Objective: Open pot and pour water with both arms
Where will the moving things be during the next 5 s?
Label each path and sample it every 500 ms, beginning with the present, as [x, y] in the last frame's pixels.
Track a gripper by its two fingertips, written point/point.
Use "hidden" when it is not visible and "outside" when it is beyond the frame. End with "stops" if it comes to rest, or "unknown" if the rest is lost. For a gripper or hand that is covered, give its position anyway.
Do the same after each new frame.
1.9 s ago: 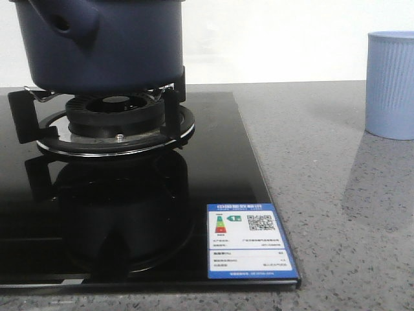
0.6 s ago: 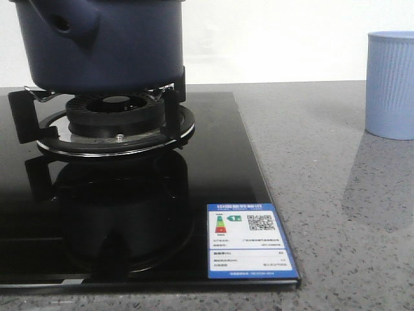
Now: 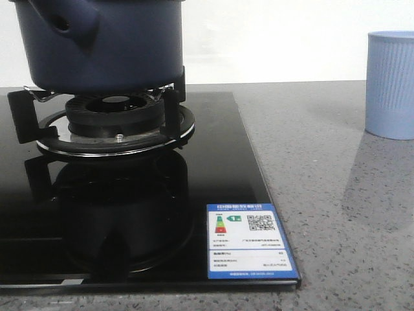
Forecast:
right black gripper: outside outside outside outside outside outside outside outside outside [376, 86]/[413, 81] [367, 90]/[411, 86]

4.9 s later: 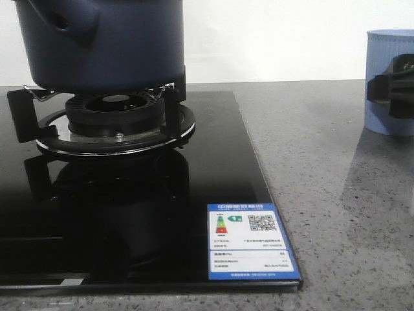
light blue ribbed cup: [392, 82] [389, 81] [388, 80] [380, 69] [331, 23] [270, 1] [242, 1] hidden hidden hidden hidden
right black gripper: [369, 90]/[413, 86] [355, 92]/[406, 88] [357, 95]/[404, 90] [351, 86]/[396, 80] [329, 52]/[375, 49] outside outside outside outside outside outside

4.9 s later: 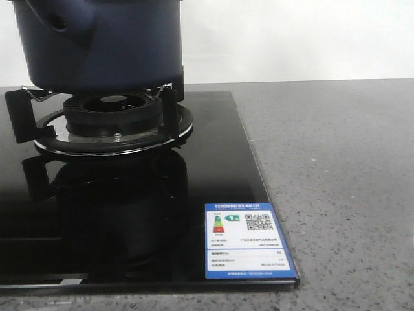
light blue ribbed cup: hidden hidden hidden hidden hidden [406, 27] [398, 69] [396, 85] stops
right black gripper: outside outside outside outside outside [400, 26]/[413, 23] [382, 84]/[413, 79] [373, 99]/[413, 93] [388, 113]/[413, 106] [410, 132]/[413, 123] outside

